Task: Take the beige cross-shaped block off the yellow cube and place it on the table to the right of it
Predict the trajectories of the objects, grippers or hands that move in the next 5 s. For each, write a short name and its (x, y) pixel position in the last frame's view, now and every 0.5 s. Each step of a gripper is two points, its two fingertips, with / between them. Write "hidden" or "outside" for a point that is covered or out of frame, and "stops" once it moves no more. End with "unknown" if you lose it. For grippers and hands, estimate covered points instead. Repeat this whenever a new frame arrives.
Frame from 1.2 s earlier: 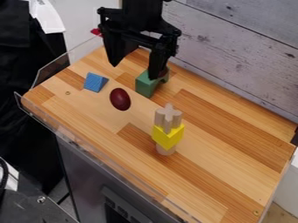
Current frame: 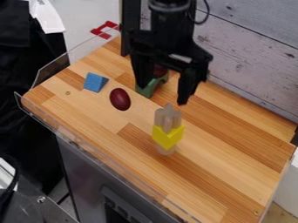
beige cross-shaped block: (168, 118) (168, 118) (168, 118) (166, 115) (163, 112) (176, 105) (199, 95) (209, 120) (214, 132) (217, 139) (219, 140)
black robot gripper: (142, 88)/(182, 104) (143, 100)/(182, 118) (144, 112)/(182, 131) (146, 114)/(177, 130) (147, 116)/(171, 128) (161, 112)/(184, 123) (185, 102)/(207, 114) (195, 127)/(217, 138) (200, 139)/(221, 149) (203, 145)/(224, 156) (197, 123)/(224, 135)

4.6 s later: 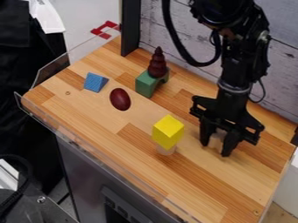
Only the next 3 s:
black robot gripper: (204, 146)/(225, 156) (195, 117)/(223, 130) (185, 89)/(222, 103) (166, 65)/(204, 79) (145, 44)/(181, 56) (137, 39)/(173, 51) (135, 42)/(170, 55)

